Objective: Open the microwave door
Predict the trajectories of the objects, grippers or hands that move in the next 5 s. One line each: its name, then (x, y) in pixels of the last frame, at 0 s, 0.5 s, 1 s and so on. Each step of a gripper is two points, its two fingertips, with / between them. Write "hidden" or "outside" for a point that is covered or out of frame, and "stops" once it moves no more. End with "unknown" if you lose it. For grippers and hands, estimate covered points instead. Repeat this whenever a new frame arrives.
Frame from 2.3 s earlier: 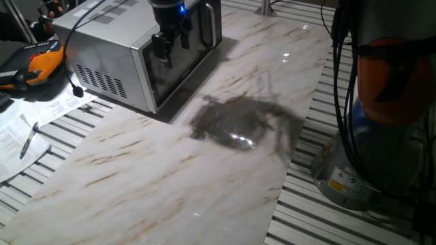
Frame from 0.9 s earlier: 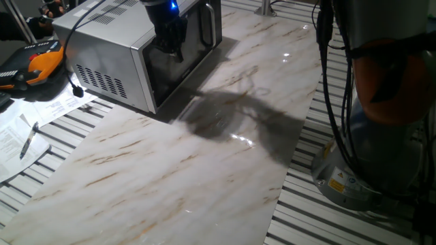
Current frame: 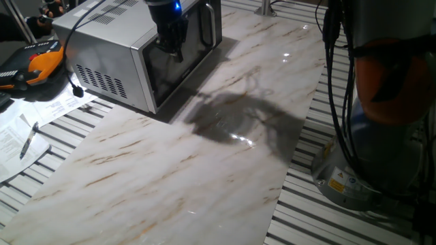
robot gripper: (178, 62)/(181, 60) (178, 62)/(181, 60) (178, 62)/(181, 60) (180, 53)/(183, 51) (185, 40)/(189, 38) (191, 26)/(195, 25) (199, 13)/(202, 12) (202, 9)/(205, 7) (203, 6)/(206, 5) (204, 3)/(206, 2) outside

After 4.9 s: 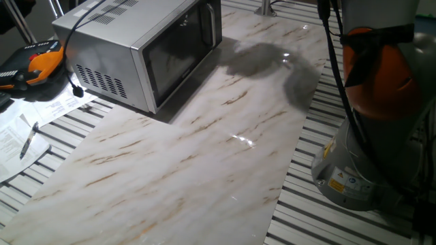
robot gripper: outside outside outside (200, 3)/(203, 2) (200, 5)/(204, 4) (202, 8)/(206, 7) (202, 8)/(206, 7) (204, 8)/(207, 6) (205, 5)/(208, 4) (206, 6)/(209, 4) (207, 8)/(211, 7)

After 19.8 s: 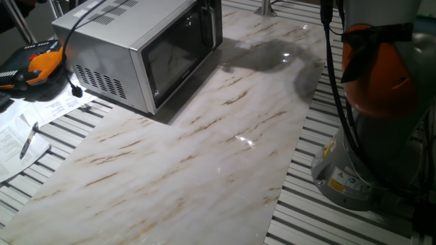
robot gripper: (204, 14)/(207, 13) (204, 16)/(207, 15) (204, 16)/(207, 15) (204, 16)/(207, 15) (205, 18)/(208, 16) (207, 18)/(211, 16) (208, 17)/(212, 16) (210, 17)/(213, 16) (213, 18)/(217, 17) (217, 20)/(220, 18) (219, 20)/(222, 19)

